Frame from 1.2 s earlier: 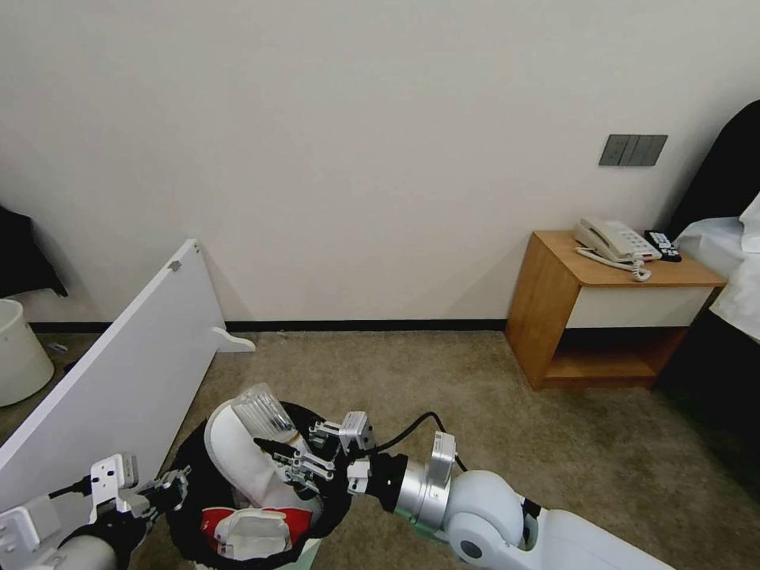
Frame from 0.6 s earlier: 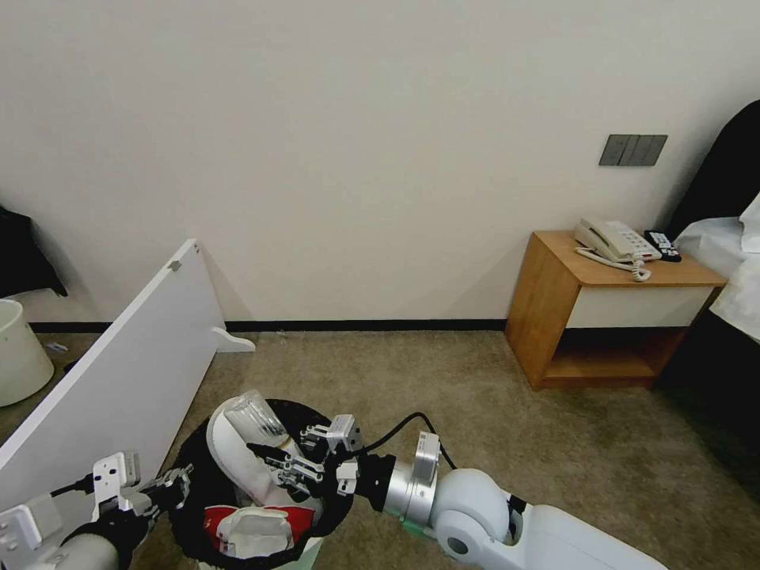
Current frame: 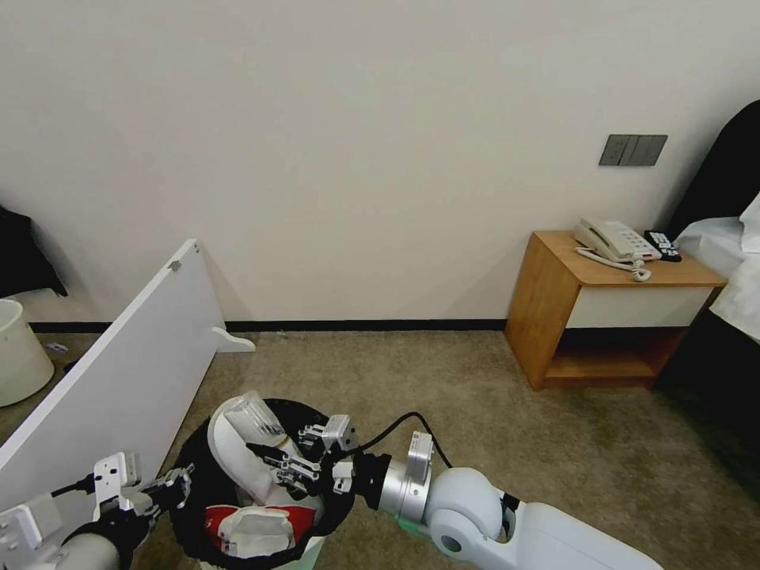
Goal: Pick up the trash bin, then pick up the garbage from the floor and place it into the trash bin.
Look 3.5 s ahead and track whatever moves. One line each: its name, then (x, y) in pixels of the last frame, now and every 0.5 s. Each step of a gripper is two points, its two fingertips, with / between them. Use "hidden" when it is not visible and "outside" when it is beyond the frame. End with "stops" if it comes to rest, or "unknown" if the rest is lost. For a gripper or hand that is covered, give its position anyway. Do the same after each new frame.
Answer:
trash bin with black liner: (262, 494) (265, 496) (266, 496) (262, 492) (258, 494) (254, 487) (247, 481) (242, 476)
clear plastic bottle: (267, 431) (274, 491) (274, 493) (272, 489) (269, 494) (265, 488) (256, 480) (251, 475)
robot's left gripper: (192, 463)/(195, 461) (194, 465)/(197, 463) (195, 466)/(198, 464) (190, 464)/(193, 462) (184, 463)/(188, 461) (183, 454)/(187, 453) (168, 441)/(172, 440) (171, 444)/(175, 442)
robot's right gripper: (267, 433)/(254, 450) (283, 422)/(250, 465) (284, 420)/(245, 471) (332, 356)/(291, 391) (554, 345)/(497, 358) (639, 404)/(563, 410) (629, 412)/(550, 419) (616, 412)/(540, 419)

